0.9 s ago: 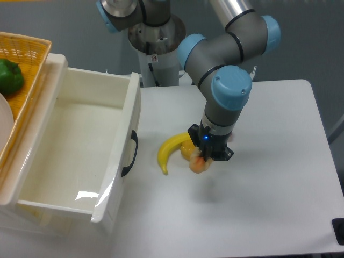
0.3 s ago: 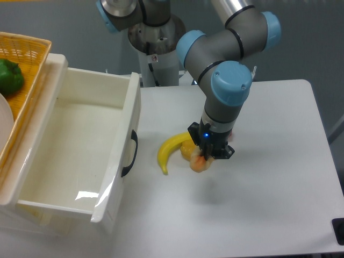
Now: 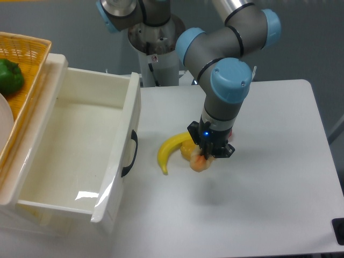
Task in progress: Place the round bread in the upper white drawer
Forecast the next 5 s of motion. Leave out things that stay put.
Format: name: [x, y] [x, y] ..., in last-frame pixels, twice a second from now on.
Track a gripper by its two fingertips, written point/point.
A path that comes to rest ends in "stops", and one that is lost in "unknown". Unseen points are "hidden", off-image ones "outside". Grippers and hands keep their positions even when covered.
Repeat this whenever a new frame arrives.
round bread roll: [201, 161] [200, 157] [200, 153] [187, 152] [171, 148] [151, 140] [126, 134] [102, 135] [86, 137] [81, 139] [101, 150]
gripper: [205, 155]/[204, 154] [204, 152]/[203, 151] [204, 147]/[203, 146] [192, 148]/[191, 148] [175, 142]/[174, 141] [154, 137]/[152, 136] [130, 130]/[128, 130] [104, 130]/[102, 129] [89, 133]/[85, 131] [94, 140]/[67, 126] [94, 141]/[63, 123]

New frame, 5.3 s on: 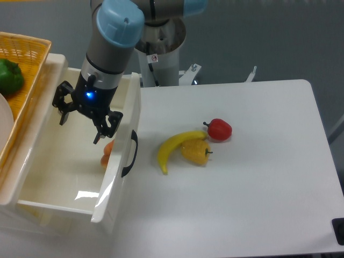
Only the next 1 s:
gripper: [94, 140]/[63, 123] [112, 140]/[79, 124] [156, 142]/[122, 129]

